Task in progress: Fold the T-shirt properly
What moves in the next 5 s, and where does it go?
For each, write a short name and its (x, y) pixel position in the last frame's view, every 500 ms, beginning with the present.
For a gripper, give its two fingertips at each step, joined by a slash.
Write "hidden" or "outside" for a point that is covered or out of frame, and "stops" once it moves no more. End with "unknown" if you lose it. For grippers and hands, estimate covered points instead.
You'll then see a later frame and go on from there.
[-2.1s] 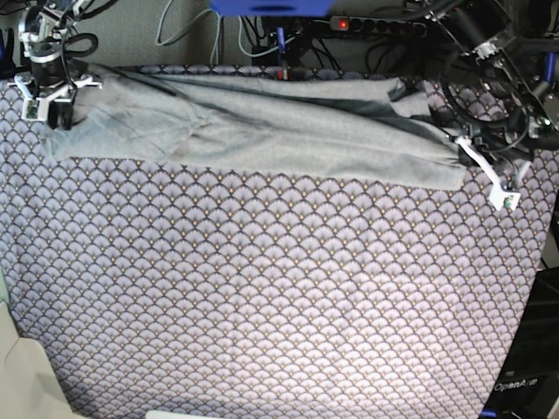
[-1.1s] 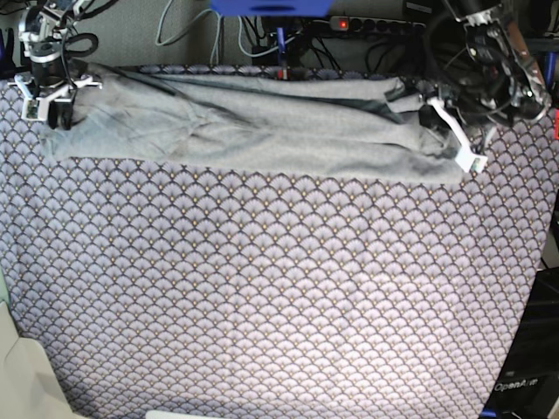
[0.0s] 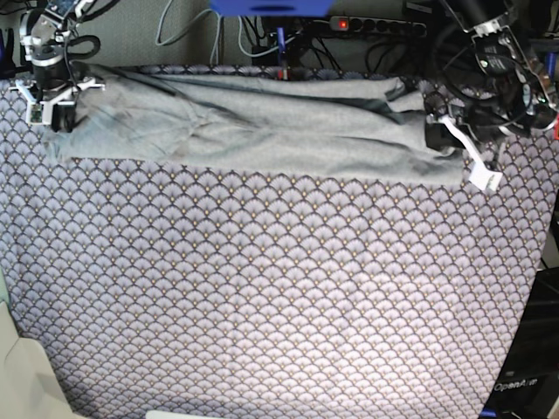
grey T-shirt: (250, 127) (250, 127) (250, 127) (249, 127) (247, 127) (237, 125) (234, 121) (218, 124) (191, 130) (166, 129) (164, 129)
robot's left gripper: (426, 143)/(426, 143) (444, 140)/(432, 138) (450, 143)/(436, 141) (479, 144)/(443, 141) (433, 147)/(398, 143) (395, 153)/(362, 149) (392, 136)/(387, 136) (361, 158)/(355, 157) (295, 170)/(289, 167) (219, 192)/(213, 190) (213, 174)/(206, 173)

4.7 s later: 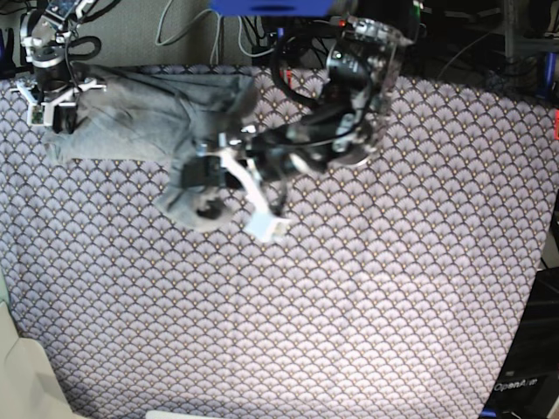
grey T-shirt: (153, 128) (170, 130) (213, 143) (233, 145) (218, 136) (194, 130) (180, 126) (177, 124) (173, 124) (170, 120) (171, 117)
robot's left gripper: (188, 183)/(182, 181) (232, 176)/(224, 175) (345, 202)/(338, 202) (368, 194)/(361, 195) (376, 176)/(369, 176) (282, 154)/(274, 154) (255, 145)/(247, 144) (236, 150)/(228, 150) (238, 150)/(229, 149) (216, 156)/(193, 150) (241, 159)/(219, 156)

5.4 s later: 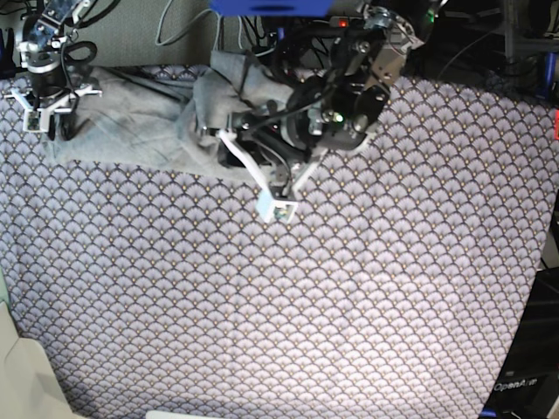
robot's left gripper: (242, 160)/(220, 156) (223, 168)/(198, 164) (246, 150)/(235, 150) (272, 162)/(272, 162) (205, 116)/(205, 116) (208, 164)/(207, 164) (276, 163)/(275, 163) (348, 205)/(348, 205) (363, 207)/(363, 207) (370, 205)/(370, 205) (370, 202)/(370, 202)
robot's right gripper: (68, 137)/(58, 138) (68, 138)/(58, 138) (68, 137)/(58, 138) (68, 138)/(58, 138) (68, 139)/(57, 139) (66, 140)/(56, 140) (57, 153)/(46, 154) (66, 148)/(55, 148) (109, 121)/(104, 122) (127, 101)/(121, 103) (156, 86)/(150, 88)

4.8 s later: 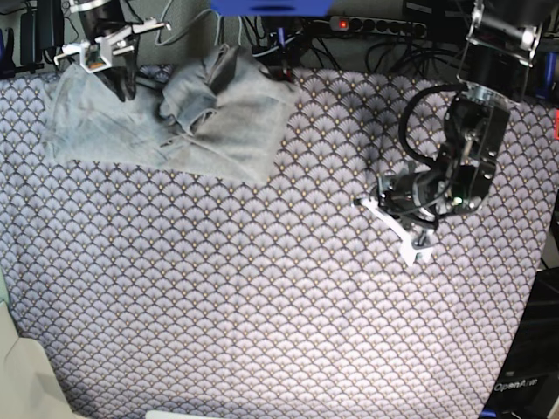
grey T-shirt: (172, 115) (172, 116) (173, 116) (173, 117) (174, 117) (174, 117) (174, 117) (174, 117) (174, 117) (176, 119) (188, 128)
robot's left gripper: (370, 204)/(370, 204) (369, 194)/(369, 194) (368, 195)/(368, 195) (292, 189)/(289, 188) (278, 192)/(265, 175) (270, 200)/(246, 170) (230, 169)/(208, 141) (225, 150)/(205, 121) (209, 145)/(189, 116) (198, 128)/(188, 113) (201, 151)/(200, 149)
robot's right gripper: (135, 95)/(129, 96) (178, 78)/(172, 80) (176, 126)/(171, 128) (120, 163)/(114, 165) (90, 155)/(76, 158) (91, 153)/(77, 155) (92, 153)/(78, 156) (92, 153)/(78, 156) (93, 153)/(79, 156) (93, 153)/(79, 156) (97, 148)/(83, 151)

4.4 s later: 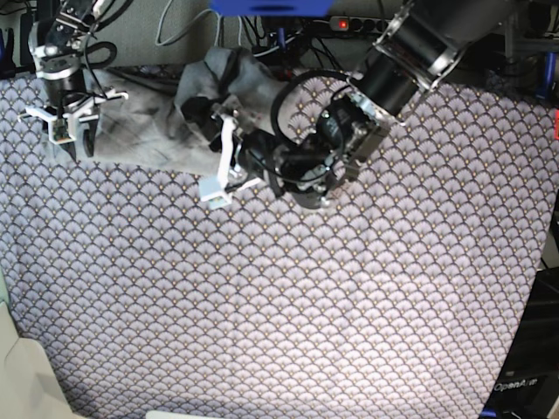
grey T-shirt: (174, 117) (186, 126) (197, 136) (216, 141) (241, 142) (254, 144) (252, 140) stops
robot's left gripper: (204, 133)/(188, 109) (193, 131)/(192, 130) (274, 202)/(273, 201) (366, 213)/(364, 212) (439, 229)/(438, 228) (446, 208)/(445, 208) (446, 160)/(444, 159) (446, 136)/(445, 135) (437, 143)/(426, 136) (455, 172)/(432, 157) (447, 165)/(425, 153)

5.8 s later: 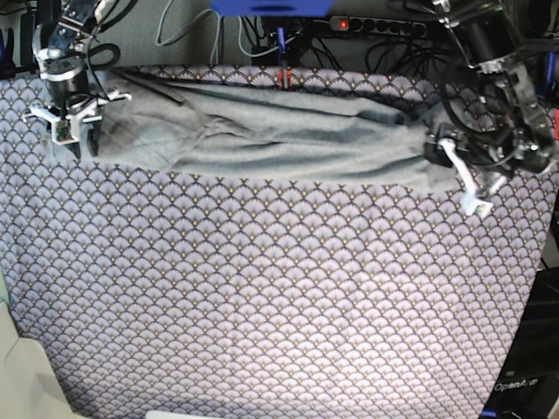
grey T-shirt: (249, 136) (249, 136) (246, 138) (239, 138) (237, 137) (218, 138) (222, 143) (238, 147) (218, 143) (203, 139) (191, 134)
robot's left gripper: (456, 162)/(430, 154) (450, 157)/(425, 150) (426, 166)/(401, 159) (407, 164)/(384, 159) (391, 157)/(389, 157) (337, 194)/(335, 194) (378, 198)/(376, 197) (411, 210)/(409, 210) (353, 182)/(351, 181) (281, 189)/(278, 189) (232, 167)/(229, 167)

